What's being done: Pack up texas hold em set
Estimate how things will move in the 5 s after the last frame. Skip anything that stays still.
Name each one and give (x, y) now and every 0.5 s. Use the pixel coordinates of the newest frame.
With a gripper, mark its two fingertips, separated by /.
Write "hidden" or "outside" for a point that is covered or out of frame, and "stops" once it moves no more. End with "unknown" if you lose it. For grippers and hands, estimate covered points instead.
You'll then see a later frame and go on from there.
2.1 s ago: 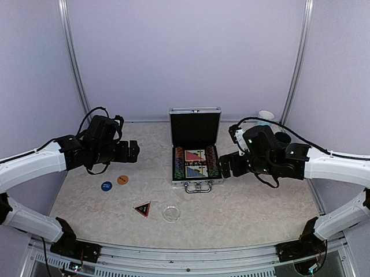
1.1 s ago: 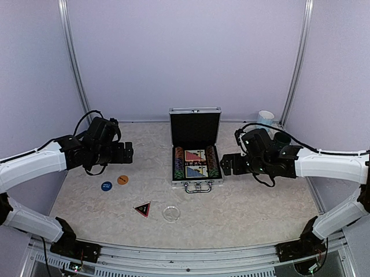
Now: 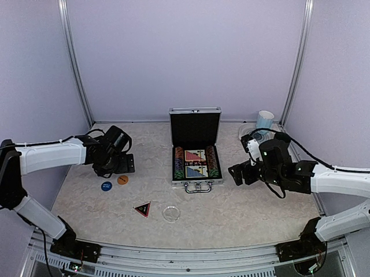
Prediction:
robot's left gripper: (109, 169)/(131, 166) (112, 178)/(134, 176) (117, 178)/(139, 175) (125, 183)/(148, 184) (123, 204)/(147, 205) (128, 209)/(151, 212) (134, 209)/(151, 211) (136, 208)/(151, 210) (140, 199)/(155, 202) (161, 178)/(177, 181) (182, 163)/(196, 167)
robot's right gripper: (229, 169)/(250, 160) (229, 168)/(250, 159) (223, 180)/(241, 169) (210, 185)/(228, 170) (212, 182)/(231, 167) (213, 181)/(231, 166) (212, 181)/(231, 166) (212, 182)/(231, 166) (214, 179)/(233, 164) (222, 174)/(244, 161) (227, 171)/(249, 160)

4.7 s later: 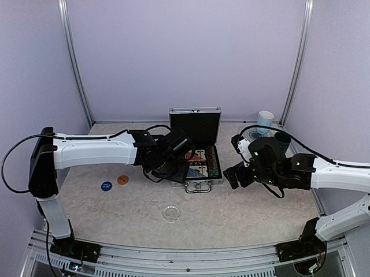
robot's left gripper: (170, 173)/(185, 177) (183, 161)/(197, 165) (187, 155)/(201, 158) (190, 159)/(204, 162) (192, 166)/(209, 169) (185, 165)/(207, 170) (151, 157)/(176, 160) (105, 157)/(129, 156) (97, 160)/(121, 160) (102, 162)/(125, 161) (103, 162)/(126, 161)
robot's right gripper: (224, 173)/(246, 161) (227, 172)/(250, 160) (228, 172)/(250, 162) (229, 173)/(251, 162) (228, 174)/(250, 163) (223, 178)/(244, 166) (193, 194)/(210, 174) (161, 211)/(175, 191) (157, 221)/(172, 202) (165, 223)/(178, 207) (162, 220)/(170, 209)

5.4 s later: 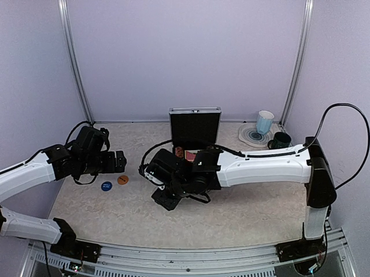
robot's right gripper: (158, 200)/(168, 188) (173, 158)/(184, 149) (185, 155)/(196, 147) (187, 155)/(197, 149) (181, 154)/(195, 146) (185, 152)/(201, 144) (196, 154)/(204, 150) (198, 160)/(206, 156) (195, 158)/(202, 154) (194, 158)/(202, 153) (192, 159)/(207, 151)

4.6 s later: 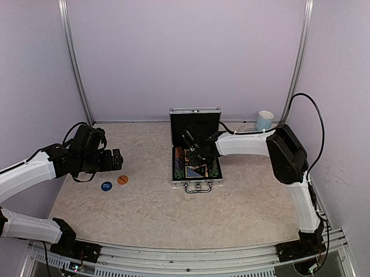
robot's right gripper: (194, 158)/(203, 153) (192, 160)/(208, 150) (193, 174)/(212, 162) (190, 175)/(209, 164) (186, 174)/(205, 165) (188, 172)/(208, 165) (187, 173)/(207, 168) (179, 170)/(199, 165) (173, 160)/(194, 155) (175, 162)/(197, 157) (183, 176)/(206, 170)

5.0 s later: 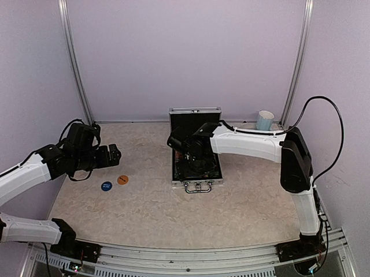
robot's right gripper: (185, 177)/(208, 172) (185, 174)/(207, 173) (183, 170)/(204, 172) (190, 171)/(209, 174) (190, 169)/(208, 172) (190, 169)/(205, 171) (191, 168)/(205, 169) (189, 150)/(204, 151) (192, 152)/(206, 151) stops

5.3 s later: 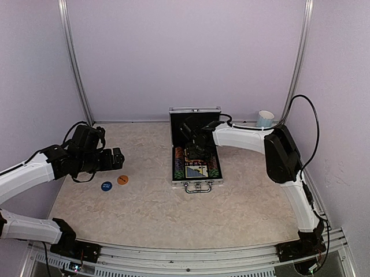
robot's left gripper: (102, 161)/(124, 158) (102, 161)/(124, 158) (102, 161)/(124, 158) (102, 161)/(124, 158) (102, 161)/(124, 158) (102, 161)/(124, 158) (102, 162)/(124, 159) (102, 162)/(124, 159) (102, 163)/(124, 160) (101, 165)/(124, 163) (103, 186)/(125, 181)
robot's right gripper: (192, 155)/(208, 152) (183, 154)/(199, 150) (180, 155)/(195, 151) (179, 155)/(194, 152) (181, 157)/(196, 154) (184, 157)/(200, 153) (200, 165)/(215, 160) (203, 162)/(218, 158) (203, 162)/(218, 157) (204, 162)/(226, 157) (216, 165)/(239, 161)

